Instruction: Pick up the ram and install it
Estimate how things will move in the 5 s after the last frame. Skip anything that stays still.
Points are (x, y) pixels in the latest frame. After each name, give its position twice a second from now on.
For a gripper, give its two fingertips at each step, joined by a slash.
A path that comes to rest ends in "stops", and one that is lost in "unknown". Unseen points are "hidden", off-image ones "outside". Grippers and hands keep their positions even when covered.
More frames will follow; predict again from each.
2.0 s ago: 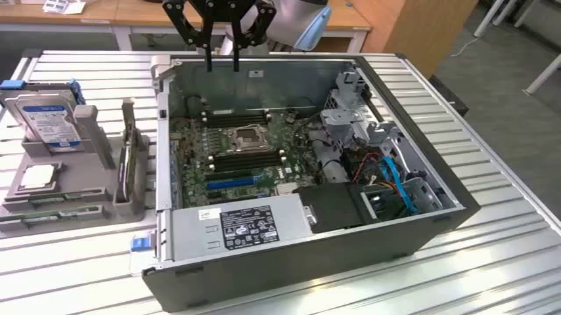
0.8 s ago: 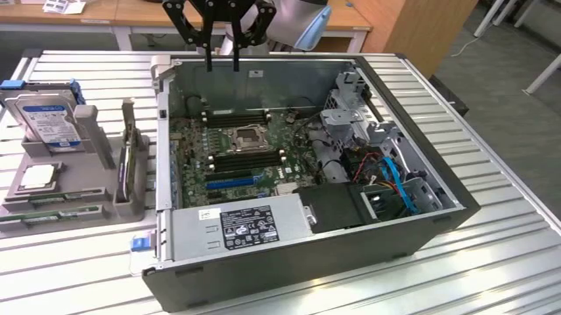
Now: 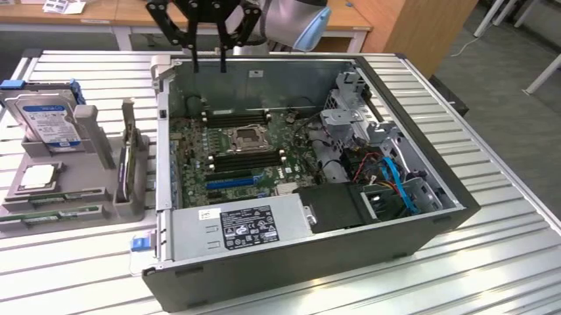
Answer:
gripper: (222, 69)/(199, 69) (207, 71)/(183, 70) (191, 72)/(166, 71) (174, 73)/(149, 73) (158, 74)/(132, 74) (140, 76)/(114, 75) (123, 77)/(96, 77) (105, 79)/(77, 78) (86, 80)/(57, 80) (67, 82)/(38, 81) (49, 83)/(19, 83)

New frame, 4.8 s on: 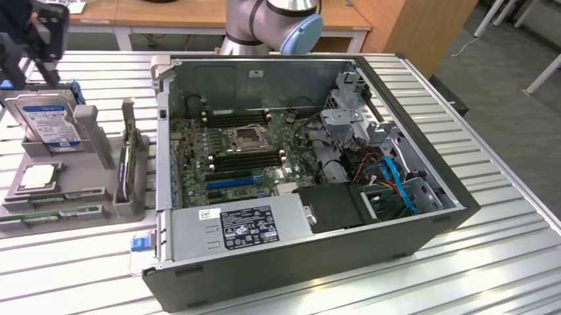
gripper: (56, 83)/(26, 82) (49, 83)/(19, 83) (49, 83)/(19, 83) (49, 83)/(19, 83) (49, 83)/(19, 83) (49, 82)/(17, 83) (49, 82)/(17, 85) (50, 85)/(19, 89) (51, 88)/(20, 93) (52, 91)/(22, 98) (53, 94)/(24, 102)

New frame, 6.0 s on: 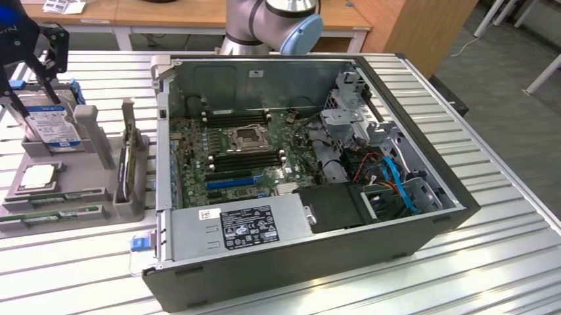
gripper: (54, 100)/(27, 110) (55, 103)/(29, 114) (55, 105)/(31, 118) (56, 108)/(33, 122) (56, 111)/(36, 125) (56, 114)/(38, 129) (56, 117)/(40, 132) (56, 120)/(43, 136) (56, 123)/(45, 139) stops

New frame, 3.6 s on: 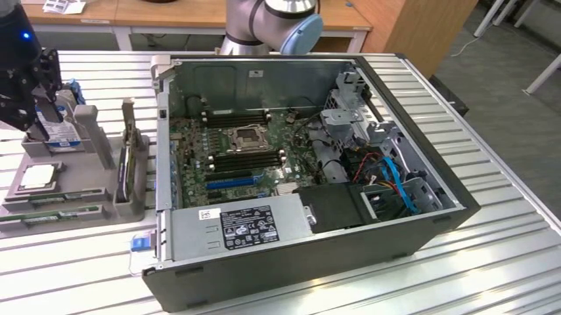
gripper: (56, 120)/(43, 136) (56, 123)/(45, 139) (55, 125)/(46, 141) (55, 126)/(46, 143) (57, 132)/(48, 148) (56, 145)/(47, 163) (55, 160)/(46, 179) (54, 175)/(44, 195) (55, 180)/(46, 200) (57, 185)/(48, 205) (60, 189)/(51, 208)

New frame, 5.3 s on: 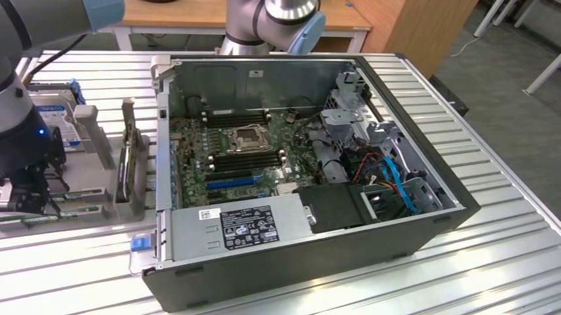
gripper: (61, 191)/(52, 210) (63, 194)/(55, 213) (66, 197)/(57, 216) (65, 198)/(58, 217) (64, 198)/(58, 217) (64, 198)/(59, 218) (66, 201)/(61, 220) (68, 201)/(63, 220) stops

